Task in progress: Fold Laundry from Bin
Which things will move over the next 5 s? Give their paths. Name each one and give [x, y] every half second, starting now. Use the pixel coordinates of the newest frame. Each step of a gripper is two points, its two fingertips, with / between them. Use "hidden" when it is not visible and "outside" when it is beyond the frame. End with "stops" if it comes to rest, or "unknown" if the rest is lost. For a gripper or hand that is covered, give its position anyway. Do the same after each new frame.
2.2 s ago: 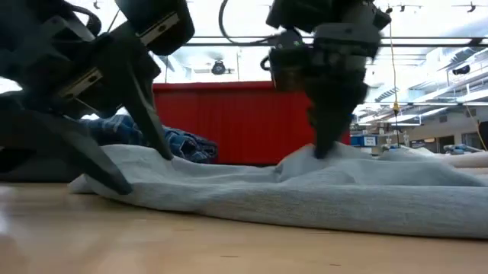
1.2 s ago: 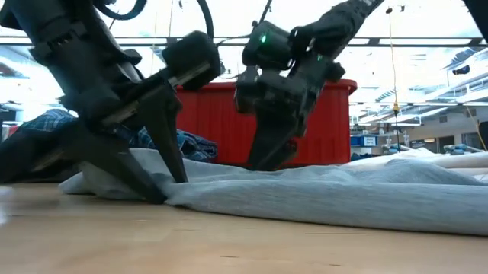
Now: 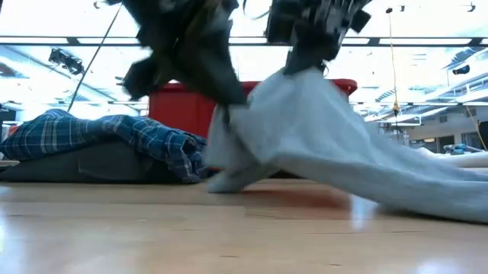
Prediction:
light gray shirt: [328, 152] [339, 128] [293, 100] [310, 94] [378, 108] [395, 114] [339, 103] [313, 93] [319, 97] [366, 100] [403, 104]
robot's left gripper: [245, 109]/[245, 109] [263, 22]/[263, 22] outside outside outside outside outside outside outside outside outside
robot's right gripper: [288, 78]/[288, 80] [286, 36]/[286, 38] outside outside outside outside outside outside outside outside outside

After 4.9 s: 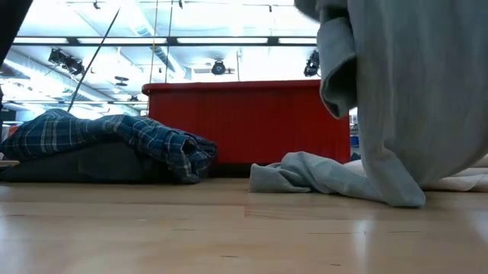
light gray shirt: [404, 103] [392, 104] [369, 96] [363, 105] [361, 125] [368, 151] [375, 177] stops
robot's left gripper: outside outside outside outside outside [276, 96]/[276, 96] [273, 139]/[273, 138] [251, 115]/[255, 112] [305, 65]/[304, 56] [355, 43]/[354, 32] [347, 143]/[356, 148]
robot's right gripper: outside outside outside outside outside [387, 122]/[388, 122] [372, 164]/[375, 164] [391, 142]/[400, 142] [452, 27]/[431, 62] outside outside

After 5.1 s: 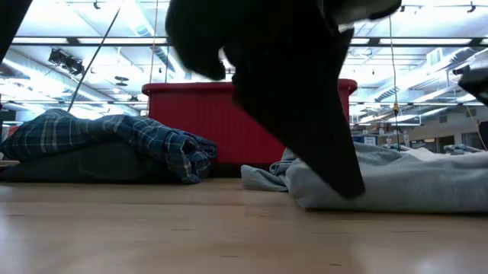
light gray shirt: [377, 177] [379, 170] [385, 116] [374, 156] [361, 167] [358, 167] [358, 167] [350, 167] [308, 147] [234, 96] [172, 78]
robot's left gripper: [347, 167]/[357, 179] [339, 185]/[340, 186] [330, 22]/[330, 21] [301, 103]/[301, 103] [298, 137]/[301, 136] [264, 93]/[275, 82] [273, 91]/[289, 75] [299, 126]/[315, 114] [266, 100]/[280, 90] outside [160, 4]/outside
robot's right gripper: outside outside outside [424, 133]/[424, 133] [421, 171]/[421, 171] [393, 102]/[405, 124] [351, 128]/[363, 148] [335, 163]/[346, 188] [330, 185]/[332, 189] [237, 53]/[238, 60] [175, 49]/[176, 54]

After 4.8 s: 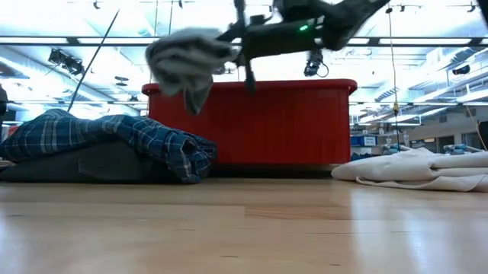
light gray shirt: [189, 65] [145, 97] [110, 122] stops
robot's left gripper: outside [157, 8]/[163, 3] [157, 11]/[163, 5] [157, 10]/[162, 5] [166, 6]/[171, 0] [195, 47]/[200, 46] [214, 118]/[217, 119] [214, 135]/[216, 136] [208, 142]/[209, 143] [229, 98]/[229, 98] outside
robot's right gripper: [202, 43]/[203, 49] [147, 77]/[149, 82] [129, 133]/[131, 140] [145, 103]/[160, 125] [181, 35]/[194, 51] [237, 53]/[246, 63] [277, 57]/[284, 65] [292, 64]/[298, 70] [293, 64]/[300, 70] [291, 63]/[298, 71] [278, 45]/[283, 58]

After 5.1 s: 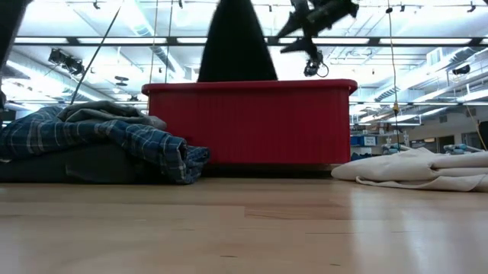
black shirt: [238, 76] [244, 57] [233, 49] [247, 58] [248, 58] [207, 95] [175, 167] [168, 202] [168, 199] [168, 202] [159, 196]
robot's left gripper: outside outside outside outside outside outside outside outside [85, 134]/[89, 95] outside outside
robot's right gripper: [275, 37]/[280, 50] outside outside outside outside/[380, 22] outside/[403, 33] [395, 13]/[394, 52] [358, 52]/[334, 76] [343, 89]/[312, 107] [311, 101]/[290, 109] [236, 99]/[224, 100]

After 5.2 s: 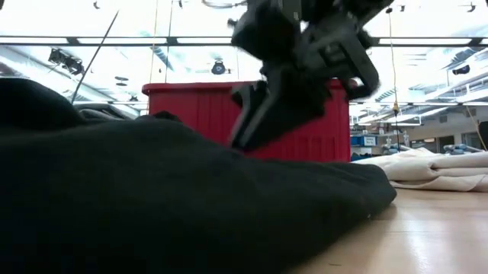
black shirt: [156, 194] [149, 194] [208, 189] [226, 186] [250, 161] [284, 125] [318, 90] [331, 88] [335, 91] [315, 91] [309, 91]
robot's left gripper: outside outside outside [34, 102]/[34, 101] outside outside outside outside outside outside outside
robot's right gripper: [248, 142]/[235, 144] [255, 182]/[253, 181] [456, 95]/[456, 95] [460, 51]/[452, 55] outside/[463, 128] outside/[463, 210] [478, 30]/[476, 32] outside outside outside outside

